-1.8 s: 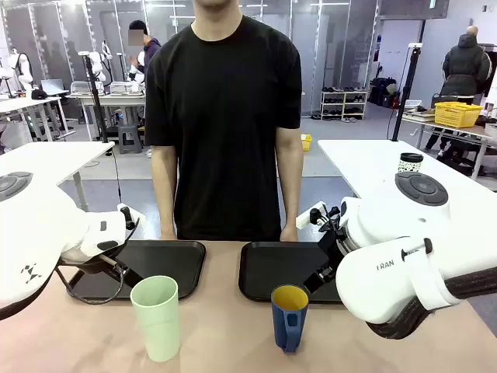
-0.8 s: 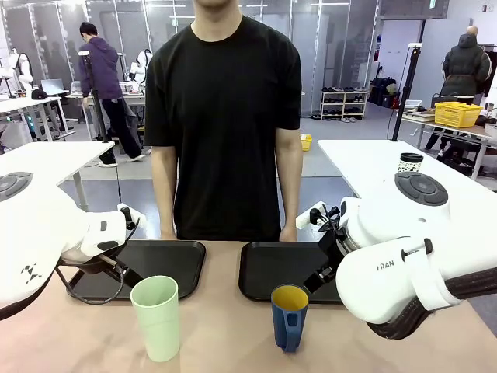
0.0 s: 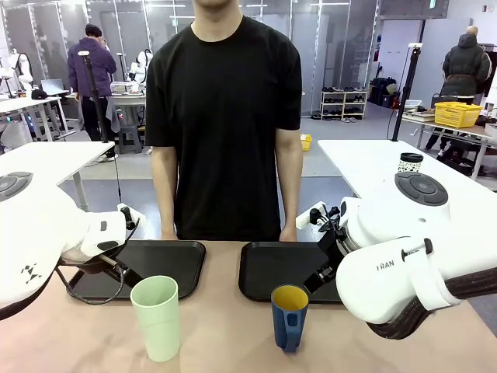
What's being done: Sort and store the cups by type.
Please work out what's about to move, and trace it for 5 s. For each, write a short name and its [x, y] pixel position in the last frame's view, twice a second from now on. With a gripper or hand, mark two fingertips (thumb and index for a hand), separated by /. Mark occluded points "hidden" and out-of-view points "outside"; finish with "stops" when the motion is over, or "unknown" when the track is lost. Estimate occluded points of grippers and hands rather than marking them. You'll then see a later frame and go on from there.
hand on the left: [177, 250]/[171, 259] [178, 250]/[171, 259] [177, 250]/[171, 259] [176, 250]/[170, 259] [175, 250]/[169, 259] [168, 221]/[160, 228] [158, 172]/[146, 177] [147, 123]/[132, 127] [186, 215]/[164, 246] [186, 216]/[169, 245] [189, 214]/[167, 242]
hand on the right: [280, 247]/[286, 256] [280, 247]/[286, 256] [280, 247]/[286, 256] [280, 247]/[285, 256] [279, 247]/[284, 256] [278, 247]/[284, 256] [277, 246]/[282, 256] [276, 246]/[281, 255] [270, 240]/[276, 246] [270, 237]/[275, 242] [274, 241]/[280, 248]
robot's left gripper: [141, 287]/[116, 270] [141, 255]/[114, 238] [149, 237]/[121, 215] [133, 236]/[104, 216] [83, 245]/[55, 232] [96, 245]/[68, 235] stops
robot's right gripper: [335, 268]/[309, 288] [352, 224]/[322, 246] [356, 196]/[321, 222] [373, 194]/[339, 219] [401, 223]/[370, 239] [393, 226]/[362, 239] stops

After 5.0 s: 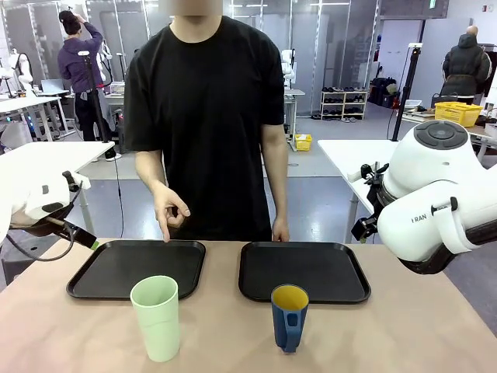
robot's left gripper: [94, 246]/[68, 233] [63, 274]/[64, 243] [50, 286]/[67, 252] [51, 285]/[68, 251] [77, 292]/[95, 258] [81, 310]/[103, 274] [88, 328]/[111, 290] [93, 323]/[115, 287] [95, 325]/[117, 289] [109, 319]/[131, 284] [120, 319]/[141, 286]

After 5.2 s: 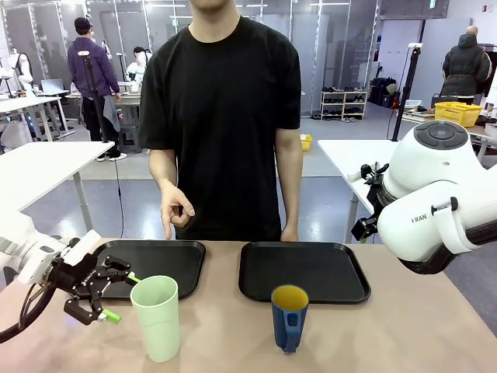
robot's left gripper: [121, 318]/[142, 285] [121, 311]/[142, 280] [121, 313]/[142, 282] [103, 298]/[132, 271] [101, 291]/[133, 266] [101, 295]/[133, 269] [114, 300]/[144, 273] [123, 311]/[152, 284] [127, 316]/[158, 288] [132, 325]/[164, 298] [139, 329]/[170, 301]

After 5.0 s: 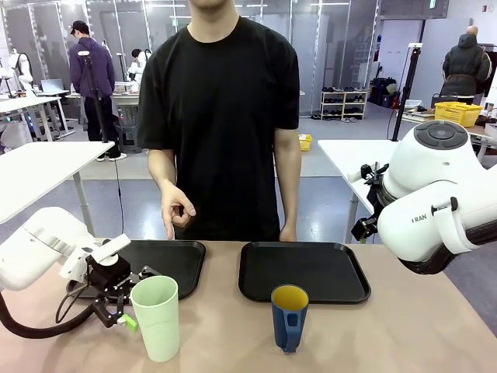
light green cup: [157, 318] [160, 319] [159, 320] [160, 323] [159, 325] [149, 308] [128, 290] [118, 284] stops
hand on the left: [194, 214]/[171, 239] [194, 214]/[170, 239] [193, 213]/[169, 238] [193, 213]/[169, 237] [193, 210]/[168, 236] [176, 232]/[167, 242] [175, 244]/[169, 252] [177, 248]/[171, 257] stops
robot's left gripper: [139, 329]/[170, 301] [144, 331]/[177, 303] [147, 338]/[181, 311] [147, 346]/[184, 319] [156, 344]/[180, 327] [145, 333]/[177, 309] [120, 306]/[149, 279] [112, 308]/[141, 280] stops

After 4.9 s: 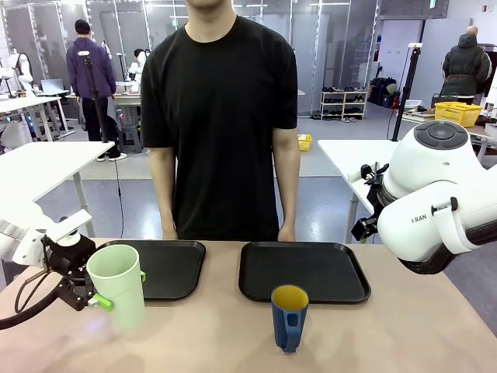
light green cup: [118, 286] [118, 286] [118, 286] [118, 286] [118, 286] [118, 286] [115, 274] [116, 259] [119, 245] [122, 234] [125, 237]
hand on the left: [178, 249]/[172, 257] [177, 249]/[171, 257] [176, 246]/[170, 255] [156, 132]/[149, 133] [163, 178]/[147, 200] [169, 199]/[151, 227] [176, 201]/[158, 229] [180, 202]/[162, 229] stops
hand on the right: [278, 245]/[283, 253] [277, 245]/[283, 253] [273, 242]/[279, 250] [272, 241]/[277, 248] [269, 238]/[275, 243] [267, 238]/[272, 242] [272, 240]/[277, 246] [275, 240]/[280, 247] stops
robot's left gripper: [114, 308]/[143, 280] [114, 308]/[143, 280] [114, 308]/[143, 280] [114, 308]/[143, 280] [114, 308]/[143, 280] [114, 308]/[143, 280] [113, 303]/[141, 275] [111, 267]/[135, 243] [121, 247]/[141, 227] [121, 247]/[141, 227] [125, 251]/[145, 231]

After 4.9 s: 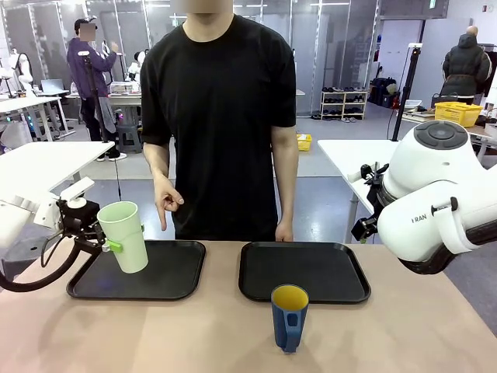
light green cup: [124, 236] [127, 238] [130, 240] [131, 243] [131, 246] [131, 248] [129, 247] stops
hand on the left: [183, 203]/[164, 230] [184, 204]/[165, 231] [185, 204]/[166, 232] [185, 204]/[167, 231] [185, 203]/[167, 230] [186, 202]/[167, 229] [186, 201]/[168, 227] [180, 225]/[171, 238] [176, 239]/[172, 247] [175, 242]/[172, 251] [176, 244]/[172, 252]
robot's left gripper: [124, 250]/[144, 230] [129, 251]/[147, 232] [130, 252]/[148, 234] [133, 254]/[150, 236] [131, 258]/[149, 241] [128, 258]/[148, 241] [124, 259]/[143, 241] [113, 258]/[132, 241] [94, 257]/[113, 239] [67, 255]/[87, 235] [65, 258]/[81, 237]

